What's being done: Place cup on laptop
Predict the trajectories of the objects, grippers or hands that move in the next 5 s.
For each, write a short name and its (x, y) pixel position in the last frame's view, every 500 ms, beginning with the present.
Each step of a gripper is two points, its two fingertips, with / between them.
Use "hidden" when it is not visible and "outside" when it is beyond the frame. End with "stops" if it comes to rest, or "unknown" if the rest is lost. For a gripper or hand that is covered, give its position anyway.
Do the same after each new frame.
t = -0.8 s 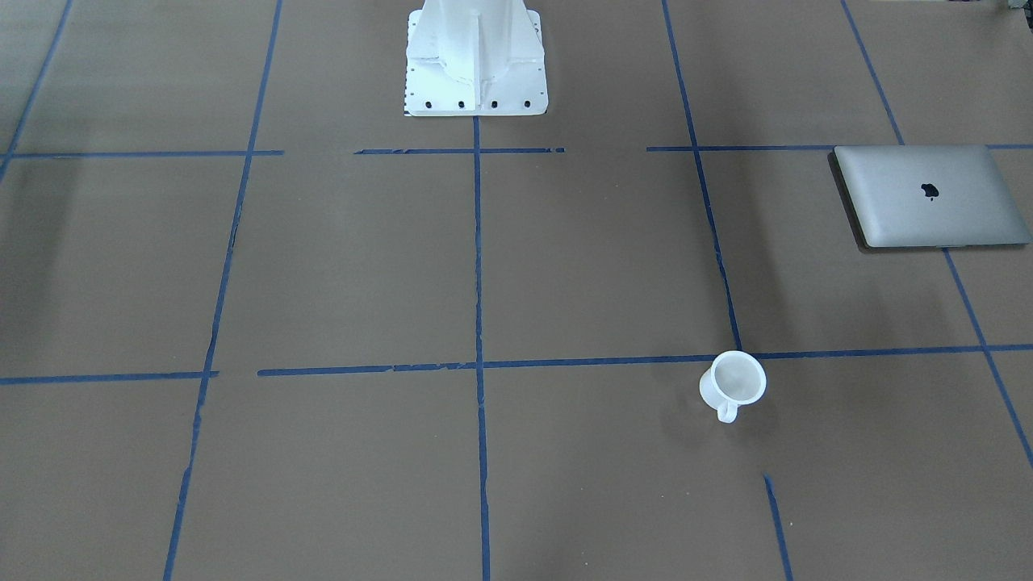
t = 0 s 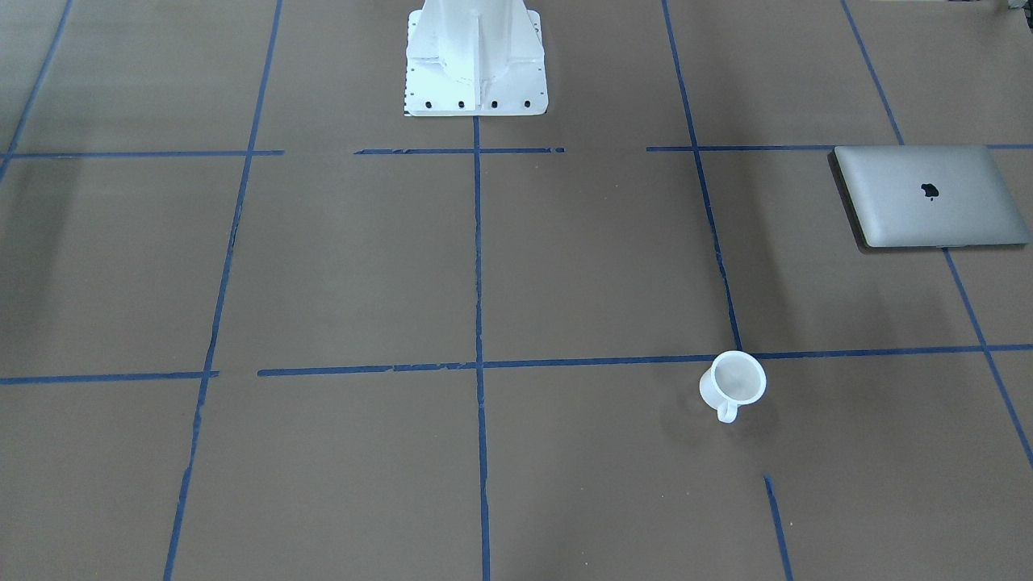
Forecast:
white cup: (733, 384) (733, 384) (733, 384) (733, 384) (733, 384) (733, 384) (741, 376) (750, 367) (825, 294) (904, 218) (966, 160)
robot's left gripper: outside outside outside/(973, 289) (886, 372)/(819, 363) (796, 408)/(734, 402) (758, 409)/(704, 404) (731, 406)/(718, 405) (768, 407)/(758, 407) (887, 359)/(876, 359) (967, 250)/(956, 249) (973, 193)/(964, 192)

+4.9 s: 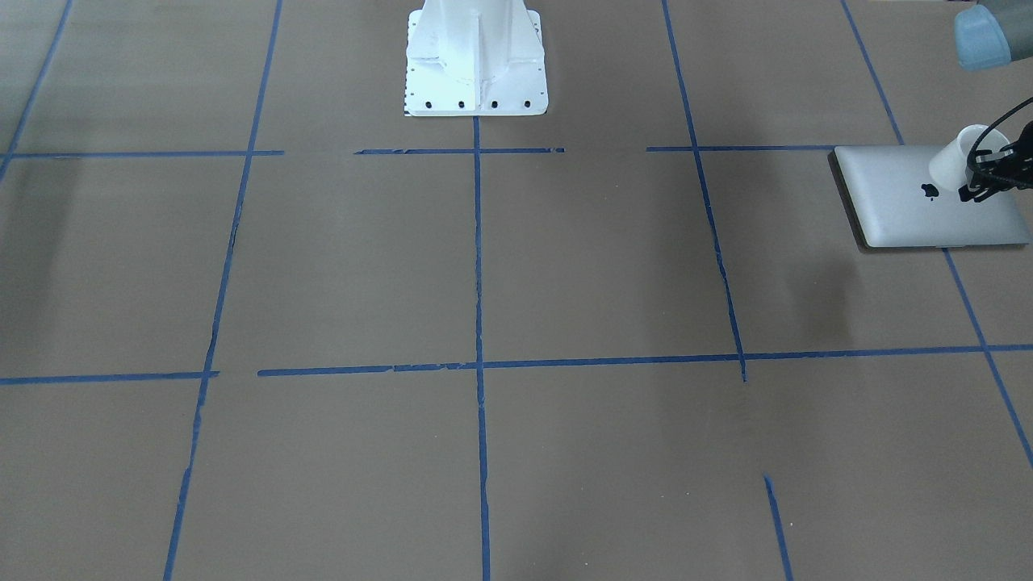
white cup: (965, 158) (968, 168) (967, 175) (958, 178) (949, 181) stops
robot's left gripper: (972, 198)/(963, 197) (978, 198)/(969, 198) (971, 209)/(962, 209) (956, 210)/(948, 210) (962, 213)/(934, 211) (978, 207)/(931, 198) outside/(1011, 167) outside stops

